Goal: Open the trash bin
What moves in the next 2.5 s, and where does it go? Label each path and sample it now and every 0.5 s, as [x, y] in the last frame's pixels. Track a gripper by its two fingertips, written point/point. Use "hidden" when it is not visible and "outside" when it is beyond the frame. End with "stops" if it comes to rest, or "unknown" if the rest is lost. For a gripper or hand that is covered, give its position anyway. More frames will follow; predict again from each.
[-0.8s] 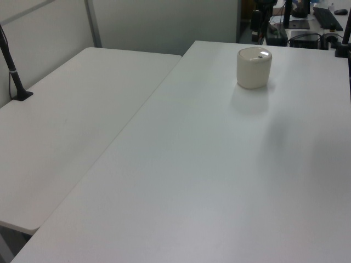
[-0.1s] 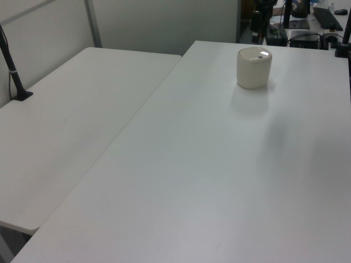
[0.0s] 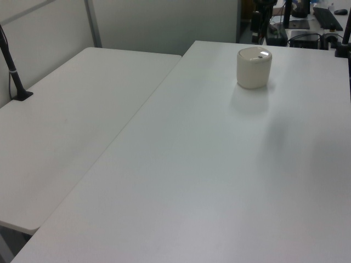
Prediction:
gripper: [263, 34]/[255, 43] [258, 39]/[255, 42] [260, 40]/[258, 42] [264, 43]/[263, 43] [259, 54]/[258, 54] [257, 52]/[256, 52]

